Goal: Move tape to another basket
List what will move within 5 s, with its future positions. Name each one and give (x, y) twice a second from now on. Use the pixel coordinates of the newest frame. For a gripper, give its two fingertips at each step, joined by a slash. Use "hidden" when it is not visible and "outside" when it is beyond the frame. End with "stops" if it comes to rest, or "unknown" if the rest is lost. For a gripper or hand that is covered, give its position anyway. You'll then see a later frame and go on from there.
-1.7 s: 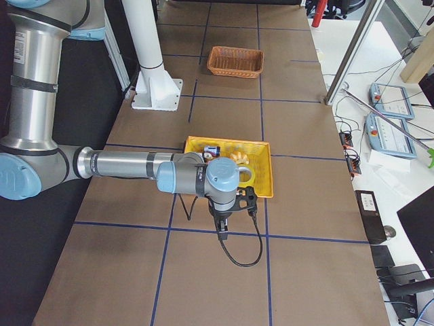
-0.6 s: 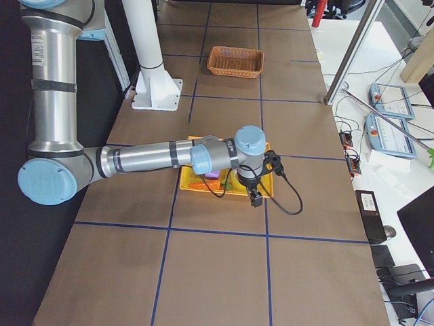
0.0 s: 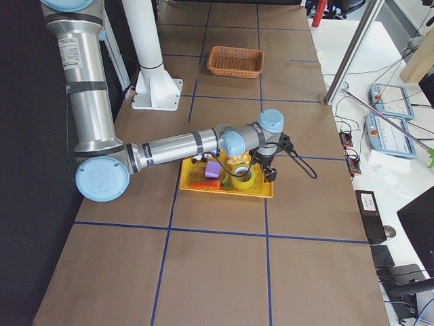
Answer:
yellow tape roll: (243, 177) (243, 177) (243, 177) (243, 177) (243, 177) (246, 175) (249, 173) (255, 166) (259, 152) (263, 128) (259, 103)
robot's left gripper: outside outside outside outside outside outside outside outside outside (256, 5)/(254, 7) (249, 20)/(251, 18)
robot's right gripper: (254, 166)/(266, 182) (253, 167)/(264, 183) (250, 173)/(261, 189) (247, 173)/(257, 189) (247, 177)/(256, 190) (249, 182)/(252, 186) (254, 179)/(257, 182) (262, 167)/(264, 171) (266, 145)/(267, 148) (264, 123)/(264, 127) (258, 102)/(258, 106)

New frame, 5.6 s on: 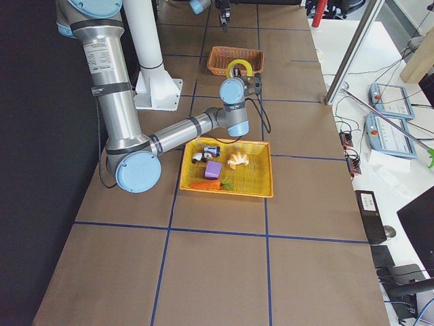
yellow tape roll: (239, 71) (223, 53) (210, 39) (205, 33) (199, 28) (195, 25) (193, 24) stops
robot's left gripper: (229, 31)/(231, 21) (215, 25)/(219, 10) (209, 23)/(213, 6) (203, 20)/(207, 0) (202, 18)/outside (200, 19)/outside (198, 20)/outside (197, 20)/(202, 0) (195, 22)/(200, 2) (195, 22)/(200, 4) (197, 17)/(198, 12)
robot's right gripper: (241, 81)/(241, 85) (223, 61)/(223, 65) (209, 43)/(209, 48) (203, 37)/(204, 41) (200, 36)/(201, 40) (197, 34)/(198, 38) (196, 33)/(197, 37) stops

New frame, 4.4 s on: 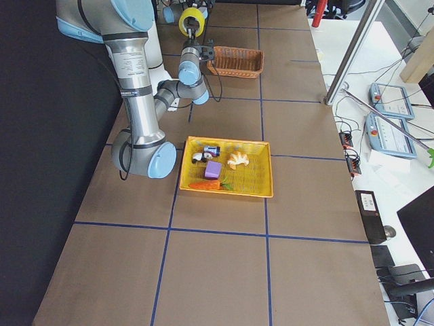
yellow tape roll: (192, 22) (192, 22) (192, 22) (194, 19) (197, 16) (209, 25) (224, 36) (229, 44) (233, 52) (234, 56) (235, 60)
robot's left gripper: (195, 22)/(200, 3) (196, 18)/(198, 10) (197, 15)/(198, 11) (197, 13)/(198, 8) (205, 8)/(206, 3) (218, 19)/(218, 15) (230, 38)/(231, 36) (237, 47)/(238, 47) (238, 57)/(238, 58) (237, 65)/(237, 67) (240, 59)/(238, 66)
robot's right gripper: (194, 31)/(195, 35) (194, 31)/(195, 35) (193, 25)/(195, 35) (192, 23)/(196, 41) (193, 27)/(197, 45) (209, 44)/(211, 64) (232, 69)/(230, 87) (241, 97)/(240, 114) (246, 117)/(250, 133) stops

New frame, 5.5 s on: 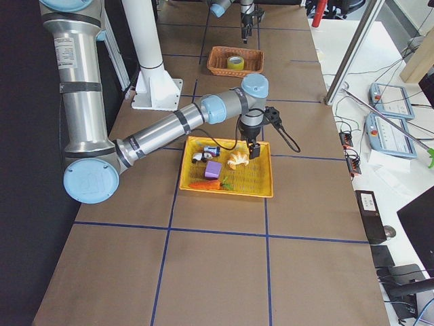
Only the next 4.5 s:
robot's left gripper: (251, 38)/(247, 45) (259, 6)/(254, 12) outside outside outside stops
robot's right gripper: (244, 140)/(252, 156) (240, 178)/(250, 198) (234, 205)/(241, 228) (229, 210)/(235, 234) (228, 210)/(234, 235) stops

